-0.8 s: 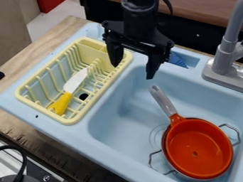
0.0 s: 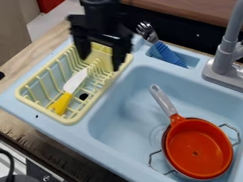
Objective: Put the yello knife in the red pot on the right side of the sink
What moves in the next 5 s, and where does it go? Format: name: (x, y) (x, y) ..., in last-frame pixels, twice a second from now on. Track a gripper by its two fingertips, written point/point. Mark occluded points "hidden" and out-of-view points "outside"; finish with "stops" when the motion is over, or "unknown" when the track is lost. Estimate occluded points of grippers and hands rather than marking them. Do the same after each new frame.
yellow-handled toy knife: (68, 92) (68, 92) (68, 92) (69, 92) (69, 92) (69, 91) (69, 88) (68, 83) (64, 70) (74, 62) (111, 66)
black robot gripper: (84, 59)/(115, 71) (51, 72)/(82, 81) (40, 84)/(67, 93) (39, 93)/(64, 103) (45, 102)/(69, 110) (49, 108)/(72, 116) (50, 106)/(69, 114) (50, 102)/(66, 110) (45, 89)/(63, 96) (52, 82)/(72, 88) (91, 89)/(113, 95)

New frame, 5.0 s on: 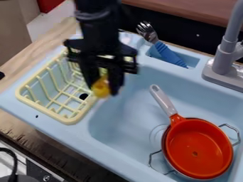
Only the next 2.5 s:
yellow-handled toy knife: (111, 66) (161, 98) (189, 125) (194, 139) (194, 141) (195, 143)
black robot gripper: (91, 89)/(113, 95) (141, 123)/(168, 129) (175, 152)/(202, 158) (180, 162)/(210, 169) (176, 153)/(215, 161) (172, 146)/(219, 154)

